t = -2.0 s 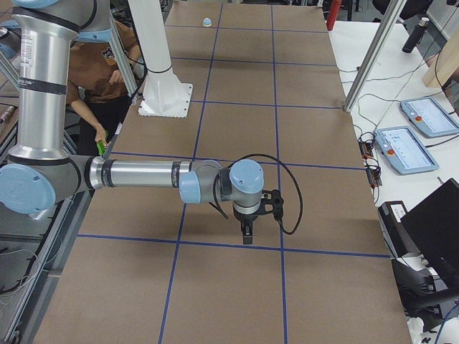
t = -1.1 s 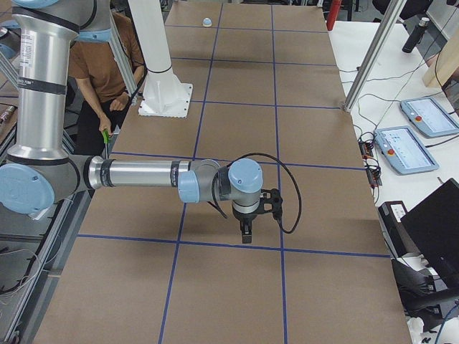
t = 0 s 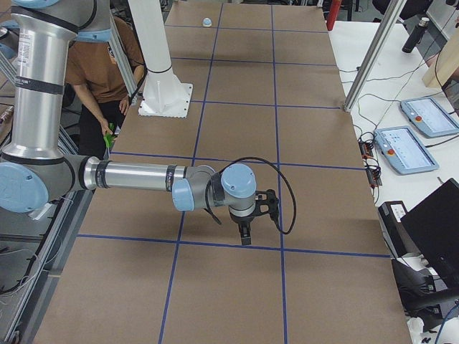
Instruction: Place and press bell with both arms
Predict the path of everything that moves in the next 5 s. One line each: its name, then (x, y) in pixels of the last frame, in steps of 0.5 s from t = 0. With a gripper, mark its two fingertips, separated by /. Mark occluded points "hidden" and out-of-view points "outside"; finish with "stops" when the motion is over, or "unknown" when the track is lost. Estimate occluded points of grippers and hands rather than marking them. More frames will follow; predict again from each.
robot's left gripper: outside outside/(229, 2) (226, 7)/(223, 13) (218, 15)/(214, 20) (212, 18)/(208, 24) (210, 20)/(206, 26) (210, 22)/(206, 28) stops

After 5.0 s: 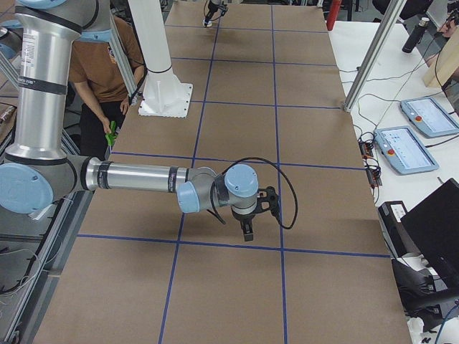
small blue and white bell: (207, 22) (208, 23) (214, 27) (229, 35) (243, 45) (249, 76) (248, 89) (247, 101) (247, 102) hidden hidden
robot's left gripper: (207, 23)/(204, 28) (206, 26)/(203, 29) (212, 28)/(210, 31) (231, 33)/(229, 37) (242, 45)/(241, 50) (248, 75)/(248, 82) (249, 96)/(249, 104) (247, 99)/(248, 106) (246, 99)/(247, 107) (256, 88)/(257, 98) (258, 62)/(258, 70)
robot's right gripper: (243, 211)/(248, 235) (243, 211)/(248, 235) (244, 211)/(248, 235) (244, 211)/(248, 235) (244, 211)/(248, 235) (243, 212)/(247, 236) (242, 212)/(246, 236) (242, 212)/(247, 235) (246, 206)/(251, 230) (267, 176)/(273, 197) (276, 127)/(280, 143)

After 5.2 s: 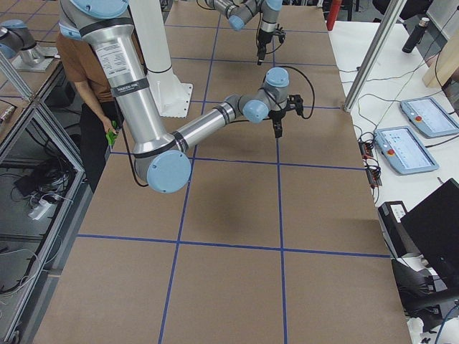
robot's left gripper: (257, 52)/(256, 60) (255, 32)/(253, 39) (255, 27)/(252, 34) (254, 26)/(251, 33) (254, 26)/(251, 33) (254, 26)/(251, 33) (254, 26)/(251, 33) (254, 26)/(251, 33) (254, 22)/(251, 29) (254, 10)/(250, 17) outside/(252, 3)
robot's right gripper: (271, 115)/(273, 129) (258, 99)/(258, 100) (252, 97)/(252, 97) (250, 99)/(250, 99) (248, 99)/(248, 99) (247, 99)/(247, 99) (248, 99)/(248, 99) (254, 95)/(254, 95) (263, 115)/(263, 115) (266, 140)/(267, 149) (263, 173)/(268, 193)

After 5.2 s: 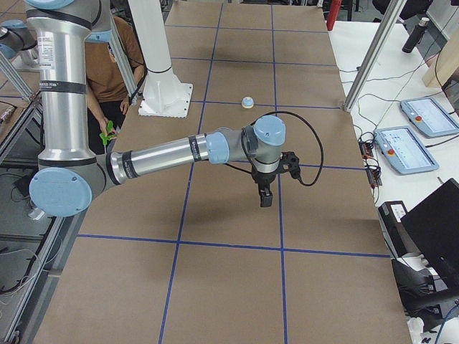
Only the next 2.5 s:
robot's right gripper: (259, 182)/(264, 204) (253, 193)/(257, 216) (251, 196)/(255, 219) (250, 199)/(253, 222) stops

